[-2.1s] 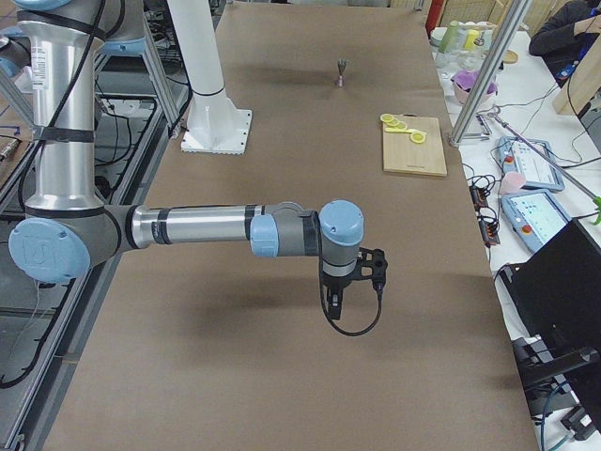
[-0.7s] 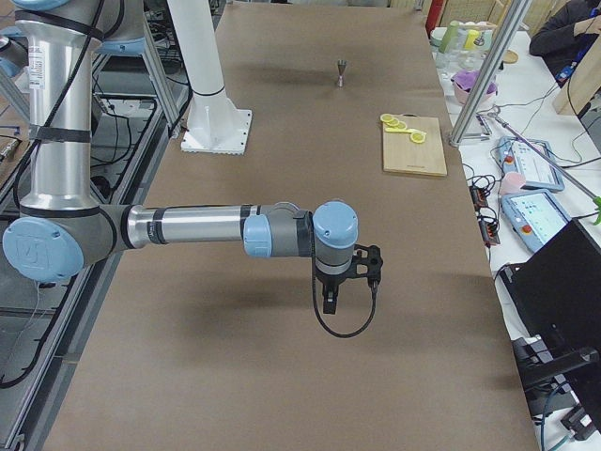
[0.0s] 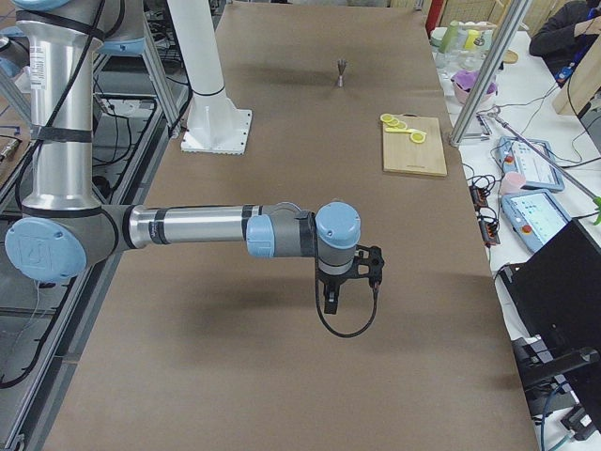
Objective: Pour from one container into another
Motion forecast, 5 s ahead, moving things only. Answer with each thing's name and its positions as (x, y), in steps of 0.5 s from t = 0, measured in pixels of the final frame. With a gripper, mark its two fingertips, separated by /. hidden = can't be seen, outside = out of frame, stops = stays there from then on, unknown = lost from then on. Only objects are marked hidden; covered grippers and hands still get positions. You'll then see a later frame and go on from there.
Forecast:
robot's left gripper: outside outside outside outside outside/(339, 3) (354, 5)/(344, 12) (354, 17)/(341, 23) (347, 32)/(332, 37) (341, 43)/(325, 48) (336, 56)/(321, 60) (335, 71)/(320, 75)
robot's right gripper: (331, 273)/(330, 306) (331, 261)/(329, 292) (323, 258)/(322, 289) (326, 240)/(330, 271) (328, 218)/(340, 244) (326, 194)/(344, 213) (323, 184)/(344, 200) (311, 208)/(335, 221) (310, 217)/(334, 228) (317, 221)/(342, 230) (316, 218)/(342, 224)

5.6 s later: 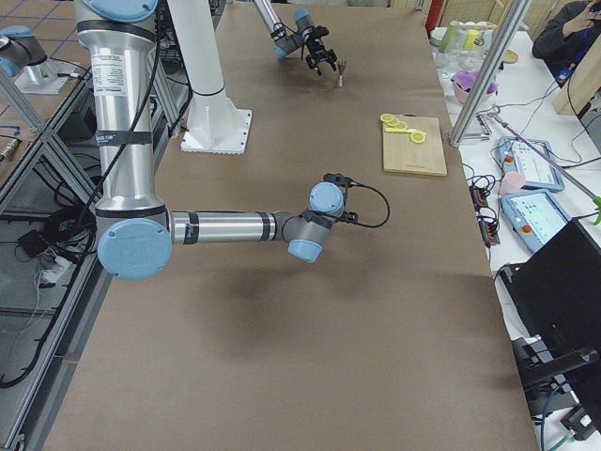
robot's left gripper: (336, 70)/(322, 74) (343, 58)/(331, 64) (343, 58)/(333, 64) (336, 67)/(326, 73) (338, 59)/(331, 67) (339, 61)/(334, 69) (341, 66)/(337, 74) (342, 69)/(339, 78) (343, 71)/(341, 79) stops
robot's right gripper: (323, 215)/(349, 221) (322, 213)/(347, 217) (326, 215)/(349, 218) (333, 208)/(357, 212) (328, 207)/(351, 211) stops

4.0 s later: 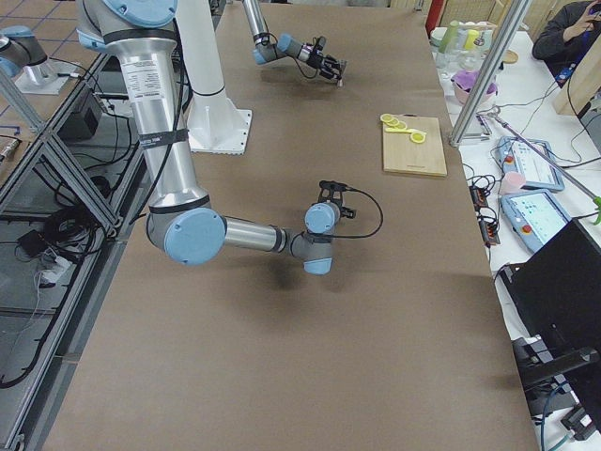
robot's right gripper: (326, 207)/(349, 211) (328, 208)/(348, 212) (330, 208)/(349, 211) (331, 207)/(349, 211) (334, 207)/(347, 210) (339, 202)/(351, 205) (349, 189)/(362, 192) (360, 160)/(373, 164) (362, 130)/(374, 135) (354, 110)/(366, 115) (340, 94)/(352, 98)

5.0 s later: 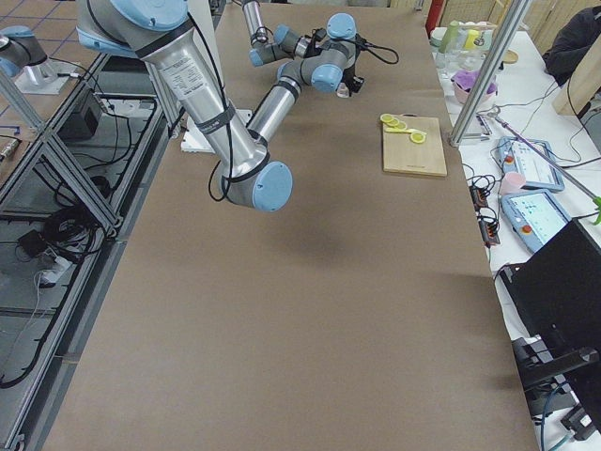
steel jigger: hidden hidden hidden (341, 75) (338, 82) (336, 89) (333, 96) (330, 99) (327, 101) stops
small clear glass cup: (344, 89) (341, 85) (338, 80) (335, 75) (335, 75) (335, 75) (335, 75) (332, 80) (329, 85) (326, 91) (327, 93)
robot's left gripper: (347, 73)/(346, 74) (347, 73)/(346, 75) (348, 75)/(346, 77) (346, 76)/(345, 78) (344, 81)/(343, 83) (343, 85)/(342, 88) (339, 97)/(337, 99) (330, 106)/(328, 108) stops
robot's right gripper: (340, 93)/(352, 97) (331, 83)/(342, 87) (331, 82)/(342, 85) (330, 79)/(342, 82) (329, 77)/(341, 81) (330, 77)/(342, 80) (330, 78)/(342, 81) (329, 80)/(341, 84) (323, 92)/(335, 94) (318, 97)/(331, 99) (320, 99)/(332, 101)

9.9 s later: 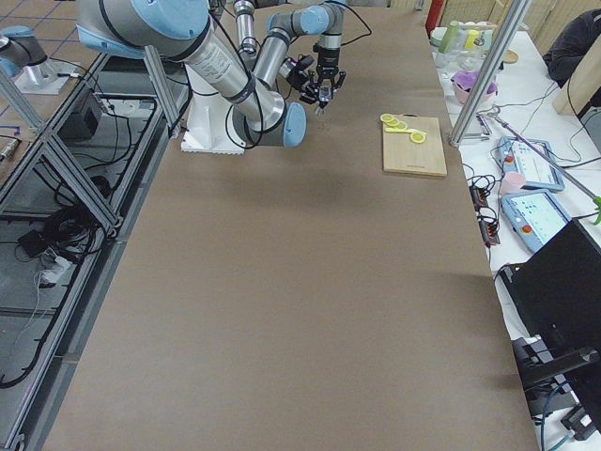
steel jigger: (322, 102) (322, 102) (322, 102) (322, 102) (322, 102) (322, 101) (321, 98) hidden hidden hidden (331, 60)
small clear glass cup: (325, 93) (325, 93) (326, 92) (328, 91) (330, 89) (333, 90) (339, 103) (348, 122) hidden hidden hidden
robot's left gripper: (327, 105)/(325, 107) (327, 104)/(325, 107) (327, 104)/(325, 106) (327, 104)/(325, 106) (327, 104)/(325, 106) (327, 104)/(325, 106) (326, 100)/(324, 103) (325, 93)/(323, 95) (329, 81)/(327, 84) (334, 68)/(332, 71) (336, 61)/(335, 64)
robot's right gripper: (318, 100)/(330, 100) (319, 99)/(330, 100) (319, 99)/(331, 99) (319, 98)/(331, 98) (321, 97)/(333, 96) (327, 98)/(340, 96) (333, 109)/(346, 107) (341, 128)/(354, 126) (347, 146)/(361, 144) (348, 165)/(362, 165) (347, 180)/(361, 181)

